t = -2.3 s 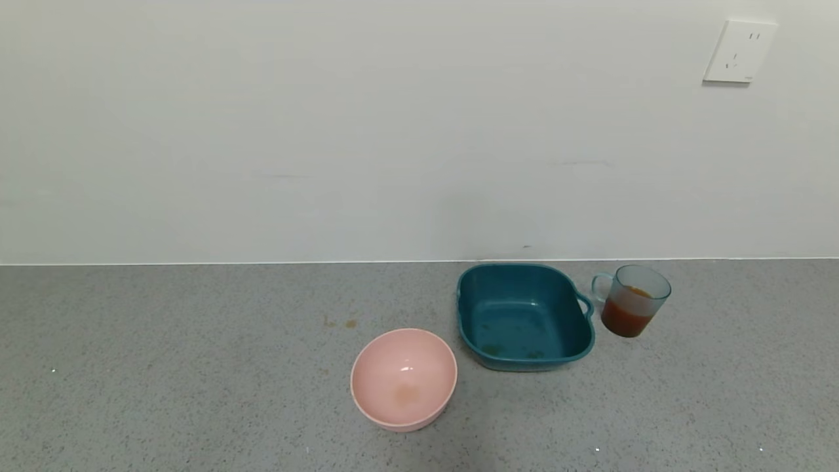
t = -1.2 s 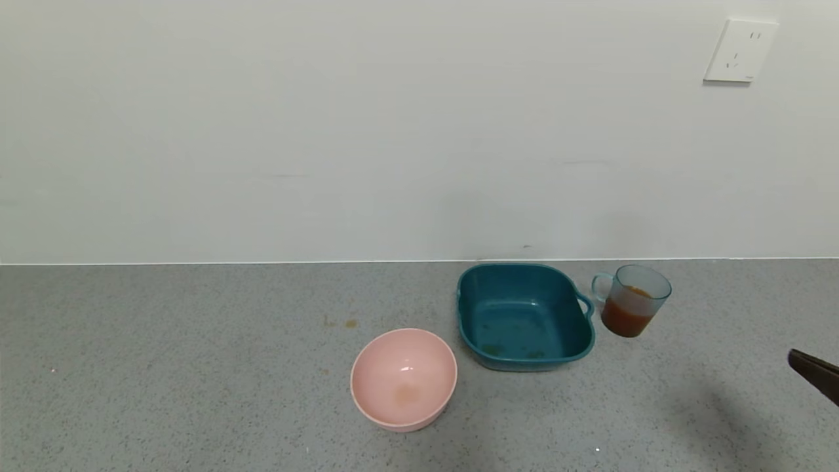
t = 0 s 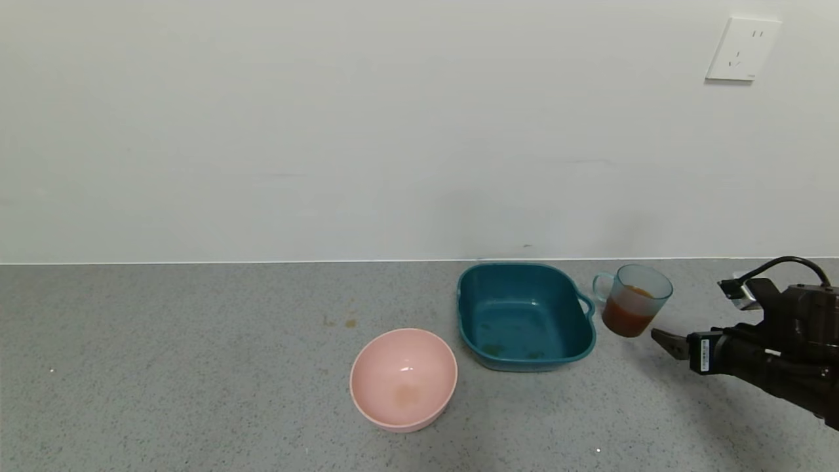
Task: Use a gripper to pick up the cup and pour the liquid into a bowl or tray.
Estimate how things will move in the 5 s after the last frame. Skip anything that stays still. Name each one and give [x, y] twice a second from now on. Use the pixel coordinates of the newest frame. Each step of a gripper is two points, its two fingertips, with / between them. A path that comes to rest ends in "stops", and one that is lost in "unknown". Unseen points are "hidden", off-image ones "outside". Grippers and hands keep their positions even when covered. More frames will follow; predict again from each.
clear blue cup: [633, 300] [633, 300] [633, 300] [635, 300] [636, 299] [636, 299] [636, 299] [636, 299] [637, 299] [639, 296] [641, 271]
robot's right gripper: [658, 335]/[715, 333] [631, 324]/[682, 320] [622, 315]/[670, 311] [617, 313]/[664, 309] [615, 311]/[662, 307] [613, 311]/[660, 307] [611, 308]/[658, 303] [609, 305]/[655, 300] [614, 304]/[650, 301] [617, 302]/[653, 298] [623, 290]/[661, 287]

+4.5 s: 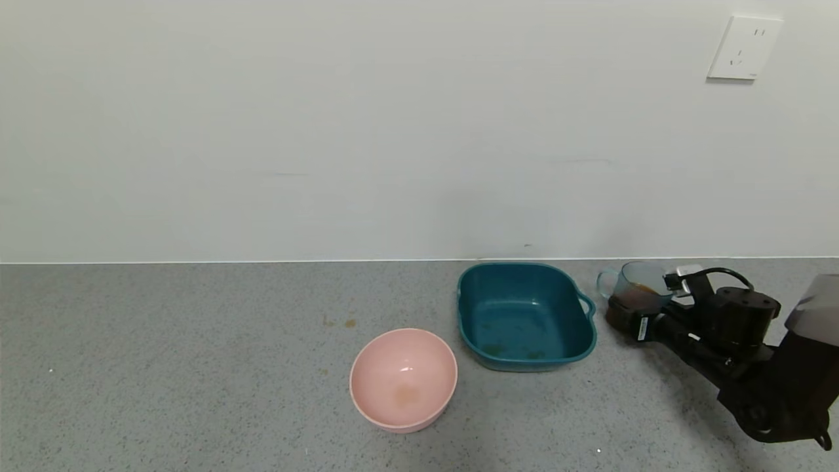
clear blue cup: [638, 298] [641, 273] [643, 247] [636, 233] [610, 238] [588, 242] [587, 239] [587, 237] [589, 240] stops
robot's right gripper: [616, 302]/[652, 299] [623, 291]/[660, 288] [628, 256]/[668, 250] [616, 240]/[658, 227] [594, 245]/[634, 226] [574, 263]/[612, 239] [573, 257]/[610, 229] [577, 261]/[612, 230] [583, 263]/[615, 230] [589, 271]/[615, 233] [595, 271]/[617, 231]

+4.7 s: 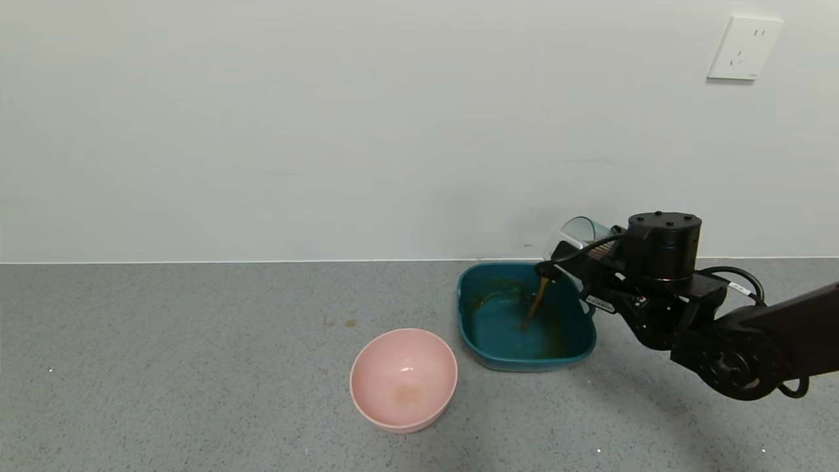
clear blue cup: [589, 246] [592, 244] [599, 249] [605, 255] [603, 255] [601, 254] [600, 255] [605, 252] [604, 240] [607, 235] [618, 239]
robot's right gripper: [589, 272]/[614, 233] [603, 269]/[622, 227] [610, 271]/[619, 228] [613, 277]/[614, 234] [613, 270]/[609, 227] [608, 272]/[603, 230] [607, 274]/[602, 232] [612, 270]/[614, 226] [597, 262]/[621, 222] [596, 252]/[636, 224] [597, 250]/[642, 238]

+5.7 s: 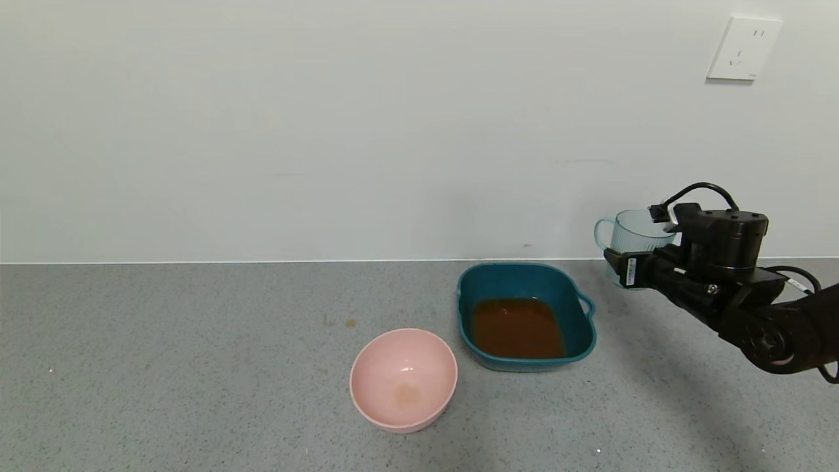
clear blue cup: [638, 248] [632, 259] [626, 267] [621, 275] [617, 280] [615, 285] stops
robot's right gripper: [611, 254]/[654, 252] [610, 261]/[651, 260] [601, 276]/[640, 274] [598, 281]/[636, 279] [596, 286]/[633, 284] [593, 288]/[634, 286] [591, 288]/[636, 286] [590, 286]/[638, 283] [599, 280]/[647, 277] [610, 279]/[658, 274] [630, 289]/[679, 282]

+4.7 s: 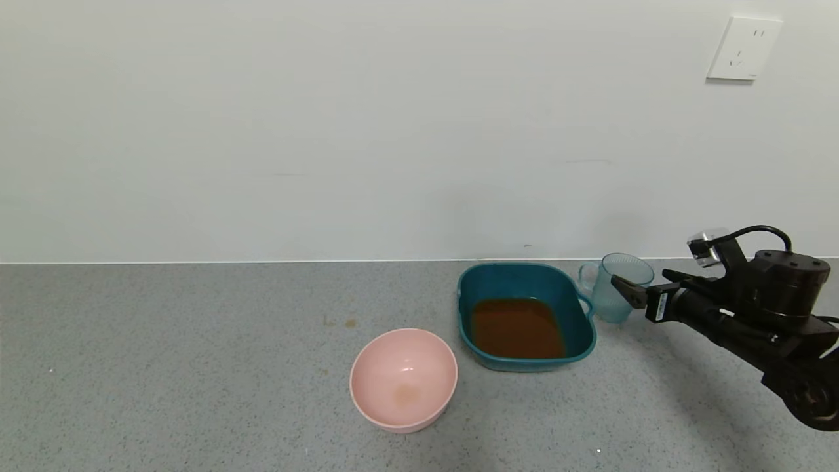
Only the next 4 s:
robot's right gripper: [617, 281]/[666, 275] [649, 303]/[700, 296] [718, 319]/[782, 316] [792, 365]/outside [838, 443]/outside outside outside outside outside

